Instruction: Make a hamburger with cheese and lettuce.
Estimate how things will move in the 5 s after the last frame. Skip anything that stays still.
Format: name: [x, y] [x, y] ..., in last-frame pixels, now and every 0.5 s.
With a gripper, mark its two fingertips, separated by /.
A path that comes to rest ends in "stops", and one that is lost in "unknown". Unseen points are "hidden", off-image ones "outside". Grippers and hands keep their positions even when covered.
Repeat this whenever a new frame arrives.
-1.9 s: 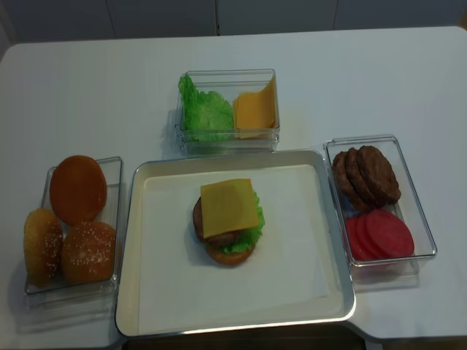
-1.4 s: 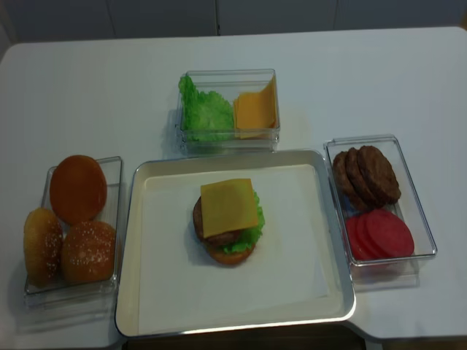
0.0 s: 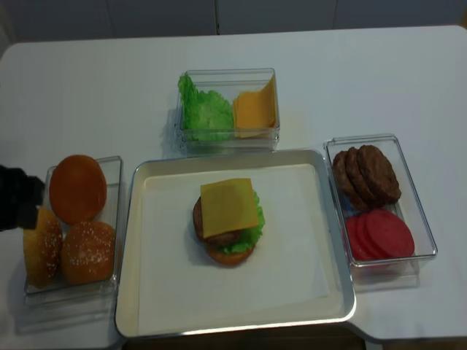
sesame top bun: [43, 246] [43, 246] [43, 246] [43, 246] [44, 243] [44, 234] [57, 209] [84, 173] [150, 156] [208, 171] [229, 182]
black robot gripper: [34, 228]/[5, 230] [41, 236]/[12, 241] [48, 240]/[18, 248] [56, 242]/[25, 250] [55, 242]/[28, 248] [53, 233]/[27, 237] [64, 206]/[38, 212] [89, 166]/[62, 178] [152, 149]/[127, 162] [209, 161]/[187, 175] [229, 170]/[208, 184]

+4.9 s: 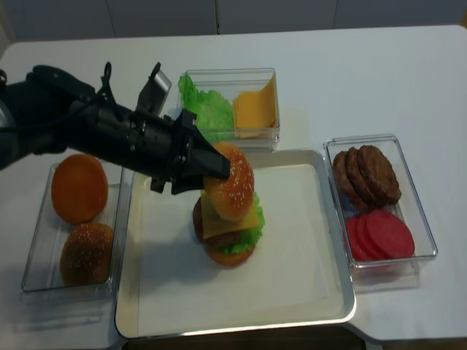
sesame top bun: [228, 182] [231, 185] [230, 189] [228, 193] [228, 194] [228, 194] [228, 194] [227, 198] [224, 199] [221, 198] [218, 196]
black robot gripper: [229, 170]/[208, 184] [231, 174]/[211, 188] [230, 178]/[209, 191] [229, 183]/[208, 195] [228, 184]/[207, 195] [228, 184]/[207, 195] [228, 184]/[207, 195] [227, 188]/[206, 199] [225, 188]/[203, 200] [222, 186]/[199, 200] [220, 183]/[196, 199]

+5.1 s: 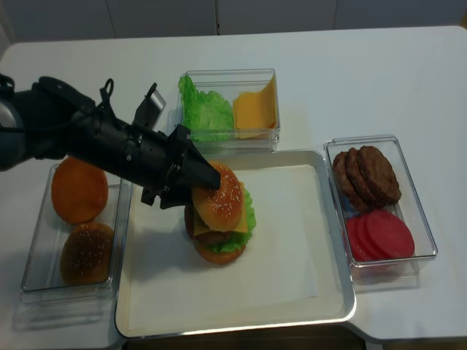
black robot gripper: [219, 182]/[195, 199] [216, 191]/[192, 208] [207, 188]/[185, 203] [185, 198]/[164, 209] [159, 197]/[132, 200] [131, 209]/[99, 202] [87, 245]/[53, 229] [43, 281]/[6, 256] outside outside outside

